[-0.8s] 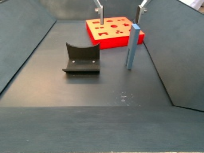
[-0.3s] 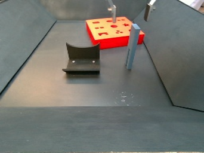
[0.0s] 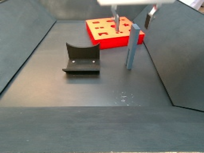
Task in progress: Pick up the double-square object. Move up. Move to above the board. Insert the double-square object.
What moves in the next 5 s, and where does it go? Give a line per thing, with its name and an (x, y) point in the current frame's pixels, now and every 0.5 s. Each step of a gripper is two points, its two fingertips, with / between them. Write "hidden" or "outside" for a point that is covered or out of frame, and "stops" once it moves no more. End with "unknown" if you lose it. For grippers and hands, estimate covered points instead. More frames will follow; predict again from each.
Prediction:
blue double-square peg: (133, 47) (133, 47) (129, 47) (129, 46) (130, 38) (128, 25) (126, 16) (124, 8) (122, 0) hidden hidden
gripper: (118, 29)/(144, 28) (118, 41)/(142, 39) (124, 40)/(135, 39) (123, 39)/(134, 38) (125, 31)/(136, 30) (124, 17)/(136, 16) outside outside outside outside outside

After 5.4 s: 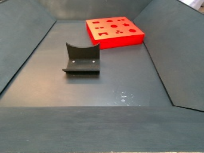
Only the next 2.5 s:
blue double-square peg: hidden (109, 0) (102, 0) (99, 3) (98, 8) (100, 10)
gripper: outside outside outside outside outside/(98, 2) (97, 2)/(100, 4)

